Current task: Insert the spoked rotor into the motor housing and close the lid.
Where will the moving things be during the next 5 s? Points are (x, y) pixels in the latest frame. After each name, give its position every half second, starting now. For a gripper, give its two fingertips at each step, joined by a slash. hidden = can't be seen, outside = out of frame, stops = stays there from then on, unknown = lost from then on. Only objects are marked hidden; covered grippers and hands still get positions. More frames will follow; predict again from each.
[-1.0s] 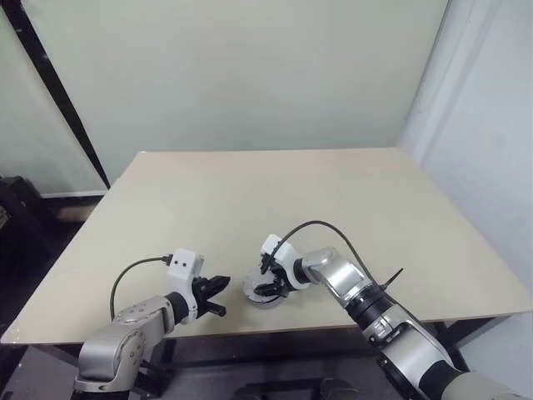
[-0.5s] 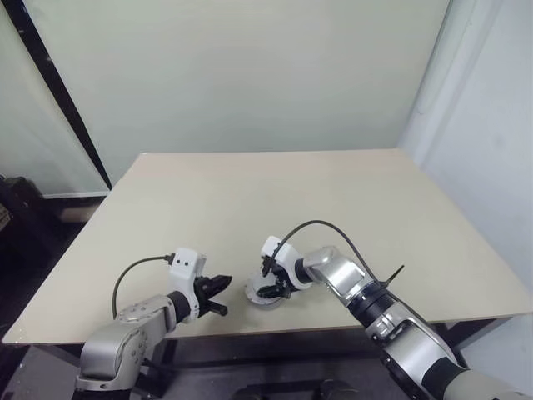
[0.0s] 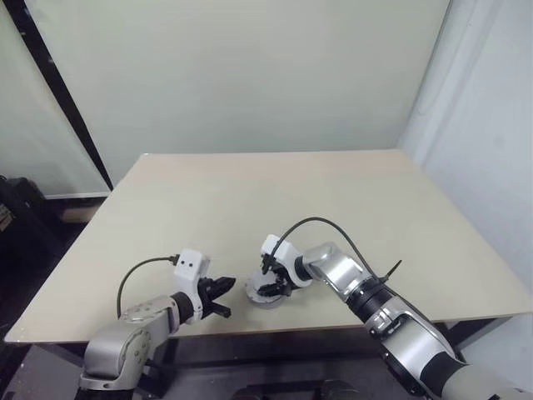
round grey motor lid: (266, 285) (267, 286) (268, 286) (269, 287) (269, 287) (269, 287) (269, 287) (267, 287) (261, 284) (259, 283) (254, 285)
round grey motor housing: (266, 292) (268, 292) (269, 292) (269, 292) (269, 292) (269, 292) (269, 292) (268, 292) (263, 292) (261, 291) (256, 292)
left gripper: (236, 279)/(232, 283) (244, 281)/(240, 284) (252, 283)/(248, 286) (256, 283)/(252, 287) (256, 283)/(252, 286) (257, 282)/(252, 286) (257, 281)/(252, 285) (255, 281)/(252, 285) (247, 282)/(244, 285) (245, 278)/(242, 283) (223, 257)/(221, 264)
right gripper: (257, 292)/(265, 268) (259, 292)/(266, 269) (260, 293)/(267, 270) (261, 293)/(267, 270) (269, 287)/(281, 265) (279, 270)/(296, 267) (279, 275)/(296, 287) (271, 278)/(285, 293) (274, 279)/(278, 288) (273, 278)/(277, 287) (268, 283)/(271, 291)

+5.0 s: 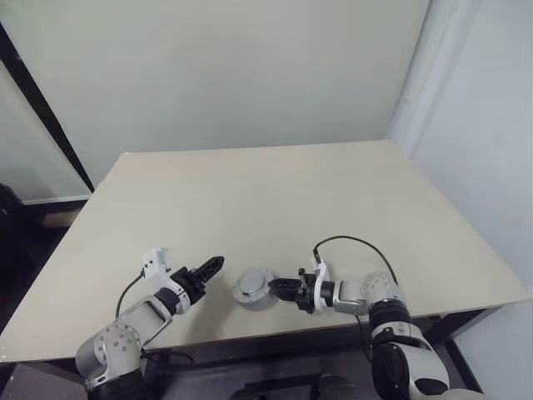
round grey motor lid: (254, 285) (247, 267) (246, 256) (243, 259) (241, 255) (239, 254) (195, 242) (195, 251) (194, 254) (196, 258) hidden
round grey motor housing: (256, 292) (248, 274) (247, 262) (244, 265) (242, 262) (240, 260) (196, 246) (196, 254) (195, 258) (197, 262) hidden
left gripper: (223, 257)/(221, 264) (227, 257)/(224, 265) (237, 255)/(239, 267) (237, 250)/(237, 264) (234, 246)/(234, 260) (232, 245)/(232, 259) (192, 232)/(195, 246) (197, 241)/(193, 253) (208, 242)/(194, 248) (227, 242)/(199, 239) (247, 250)/(217, 241)
right gripper: (268, 283)/(271, 291) (263, 267)/(264, 277) (262, 258)/(264, 267) (258, 260)/(260, 269) (256, 256)/(258, 265) (252, 245)/(259, 262) (256, 254)/(277, 242) (254, 261)/(275, 241) (267, 260)/(288, 240) (289, 255)/(311, 237) (309, 251)/(331, 235)

